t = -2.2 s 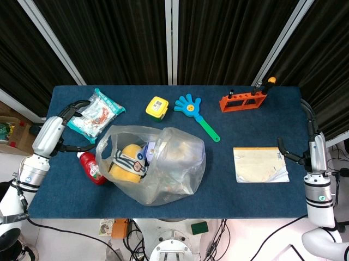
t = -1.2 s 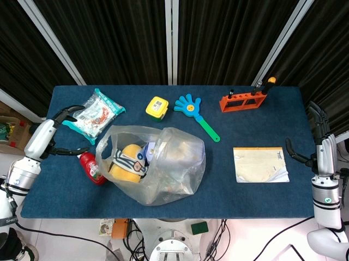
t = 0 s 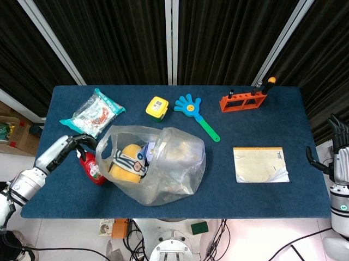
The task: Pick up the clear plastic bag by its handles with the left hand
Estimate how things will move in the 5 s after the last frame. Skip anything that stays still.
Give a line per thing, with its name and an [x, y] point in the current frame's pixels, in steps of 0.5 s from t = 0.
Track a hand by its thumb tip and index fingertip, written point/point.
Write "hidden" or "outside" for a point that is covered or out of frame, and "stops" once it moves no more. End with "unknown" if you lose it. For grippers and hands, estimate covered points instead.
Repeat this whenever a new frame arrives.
left robot hand: [74, 142]/[97, 145] [85, 139]/[109, 144] [95, 136]/[123, 148] [98, 131]/[130, 148] [99, 132]/[135, 149] [96, 134]/[135, 151] [91, 133]/[131, 149] [90, 131]/[131, 148] [93, 132]/[133, 150] [92, 132]/[134, 150] [97, 131]/[136, 143]
right robot hand: [308, 147]/[328, 119] [308, 147]/[329, 120] [307, 146]/[328, 119] [307, 145]/[327, 118] [299, 144]/[317, 117] [268, 143]/[279, 111] [221, 143]/[223, 104] [178, 144]/[170, 99] [153, 138]/[139, 94] [134, 133]/[118, 90] [126, 134]/[106, 91]

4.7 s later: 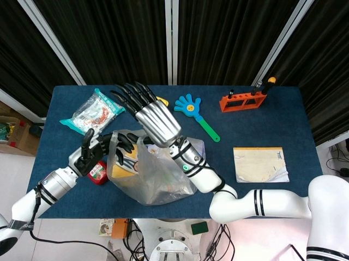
left robot hand: [91, 129]/[134, 148] [100, 132]/[138, 140] [102, 129]/[138, 137] [108, 130]/[142, 136] [113, 134]/[147, 140] [115, 138]/[153, 140] [118, 142]/[159, 143] [120, 144]/[162, 148] [121, 138]/[159, 143] [123, 131]/[157, 138] [127, 134]/[162, 144]
right robot hand: [128, 135]/[111, 91] [124, 134]/[103, 91] [120, 135]/[98, 93] [118, 134]/[95, 93] [120, 132]/[95, 90] [123, 126]/[98, 84] [126, 121]/[102, 79] [124, 124]/[100, 81] [123, 127]/[97, 85] stops

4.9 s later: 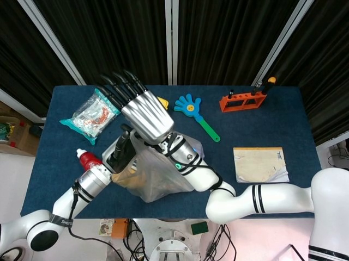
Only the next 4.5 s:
clear plastic bag with items: [156, 165] [156, 165] [158, 165] [159, 165] [158, 161] [156, 157] [157, 157] [153, 147] [153, 144] [153, 141]
left robot hand: [126, 133]/[161, 142] [133, 140]/[166, 148] [129, 139]/[165, 143] [123, 133]/[156, 142] [108, 119]/[149, 132] [105, 114]/[151, 121] [115, 119]/[163, 122] [116, 105]/[167, 105] [115, 98]/[168, 97] [113, 93]/[168, 91]
right robot hand: [122, 126]/[96, 85] [123, 123]/[98, 82] [134, 121]/[110, 78] [148, 125]/[127, 77] [158, 129]/[138, 80] [166, 126]/[152, 69] [189, 120]/[183, 56] [209, 122]/[212, 50] [225, 127]/[231, 59] [238, 130]/[245, 66]

